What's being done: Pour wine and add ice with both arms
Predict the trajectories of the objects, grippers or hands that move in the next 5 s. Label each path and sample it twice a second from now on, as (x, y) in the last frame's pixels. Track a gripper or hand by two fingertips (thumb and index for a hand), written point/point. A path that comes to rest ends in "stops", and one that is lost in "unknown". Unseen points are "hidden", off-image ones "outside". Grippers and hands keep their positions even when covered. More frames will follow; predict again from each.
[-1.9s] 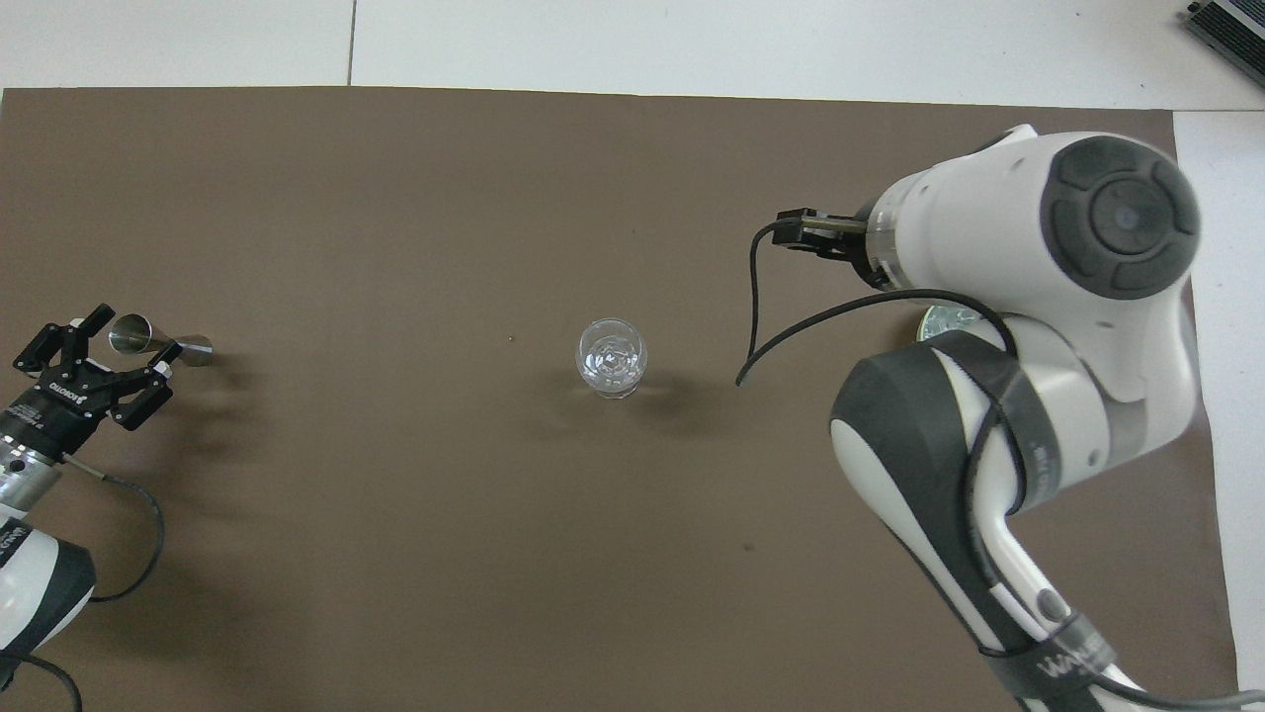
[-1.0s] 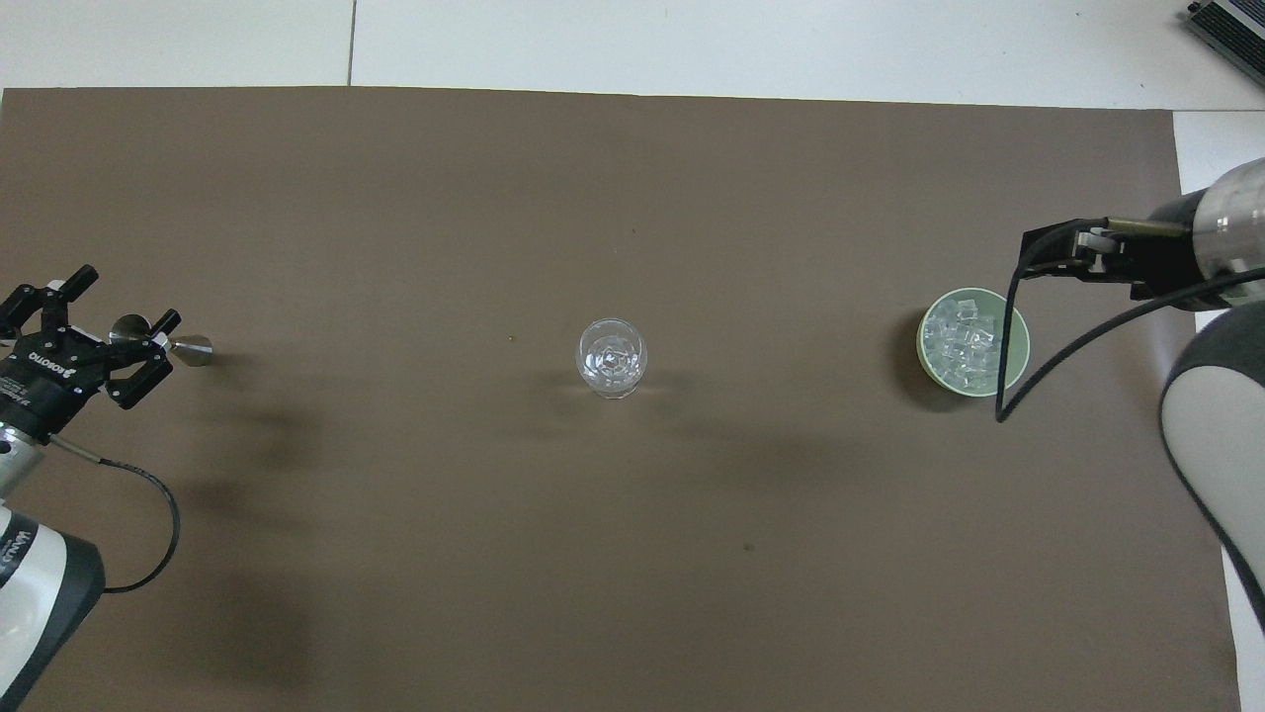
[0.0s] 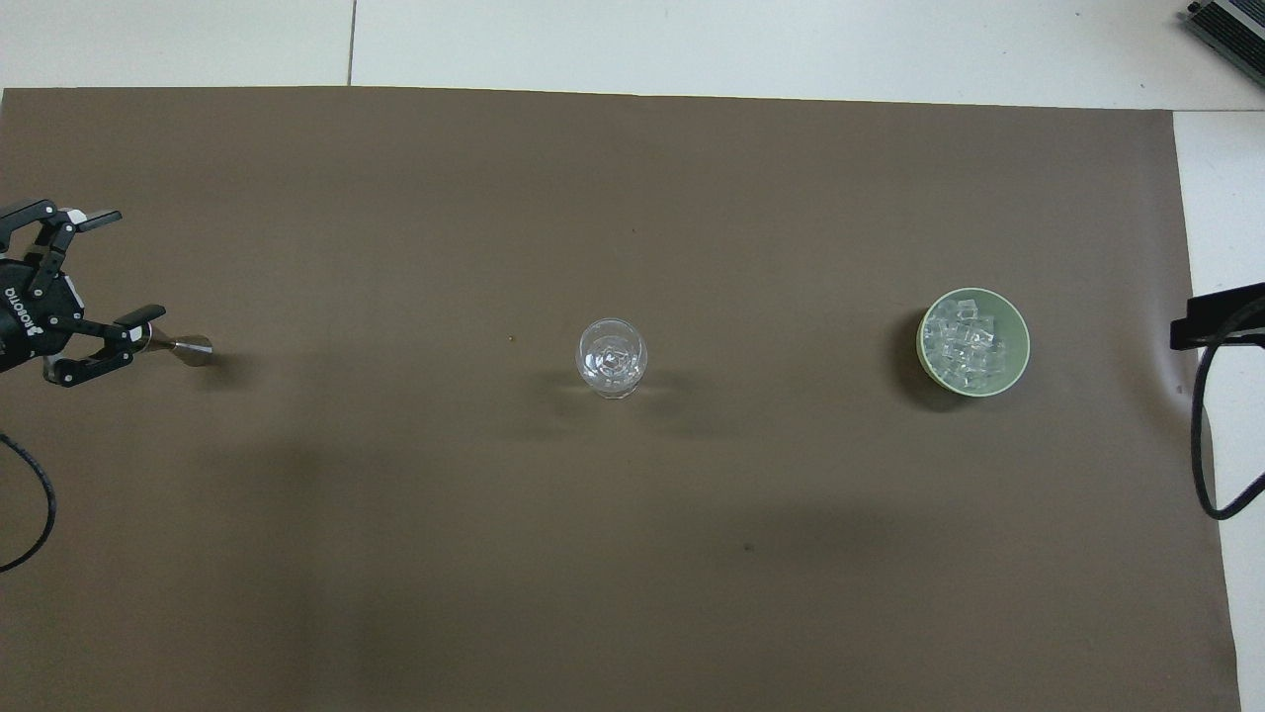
robot's left gripper: (111, 215)/(153, 302) (129, 227)/(129, 313) (106, 256)/(64, 337) (99, 284)/(18, 356) (89, 287)/outside (97, 288)/(3, 347) (121, 298)/(27, 354) (122, 298)/(23, 343) (103, 289)/(2, 333) stops
robot's right gripper: outside/(1182, 335) outside/(1182, 333) outside/(1180, 333) outside/(1179, 335) outside/(1176, 339) outside/(1157, 345) (1260, 359)/(1142, 348) stops

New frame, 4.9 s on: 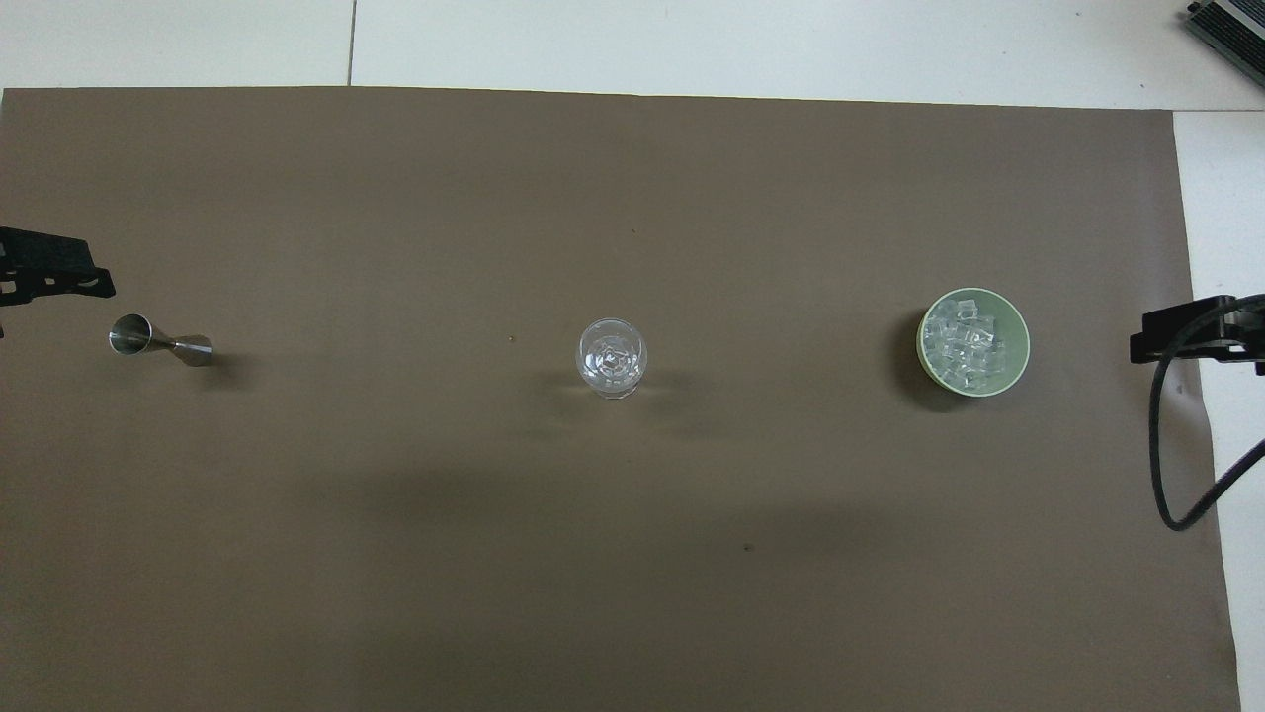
robot's left gripper: (100, 283)/outside (105, 294)/(0, 327) (104, 301)/outside (95, 329)/outside stops

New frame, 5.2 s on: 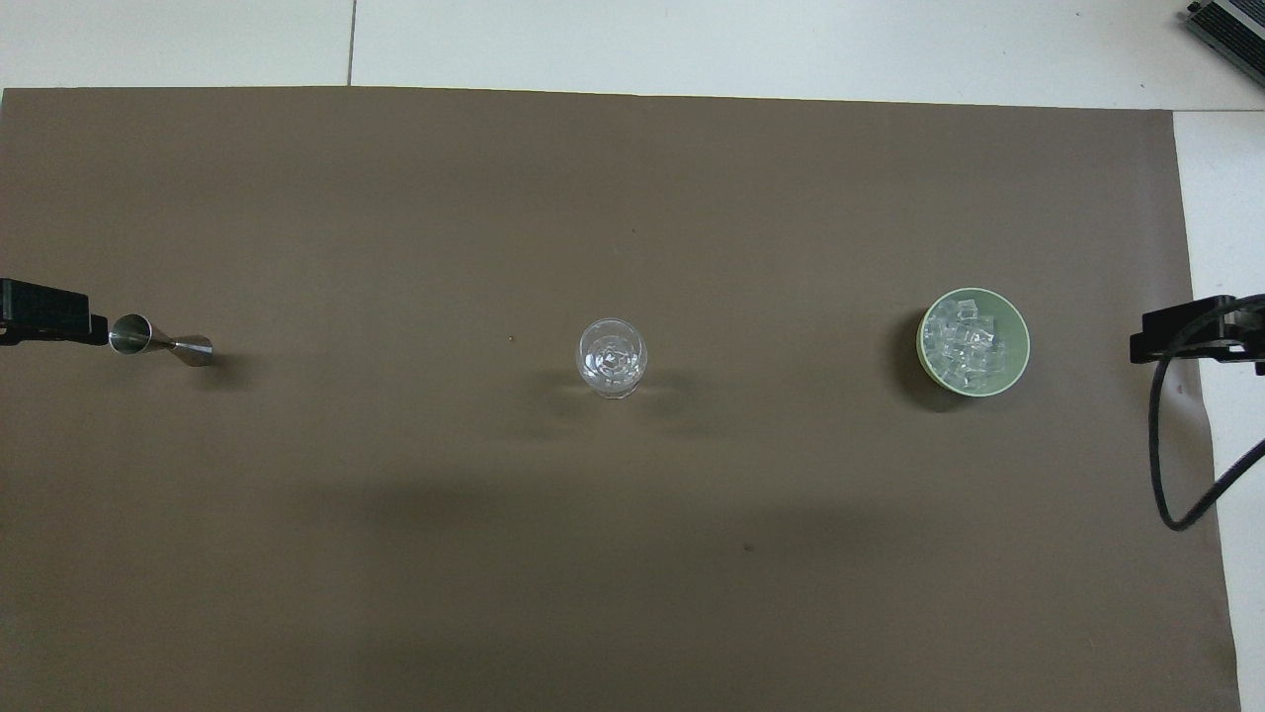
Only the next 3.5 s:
hand on the left: outside outside (636, 289)/(629, 324) (632, 308)/(623, 341) (626, 336)/(614, 359) (625, 335)/(614, 357) outside outside

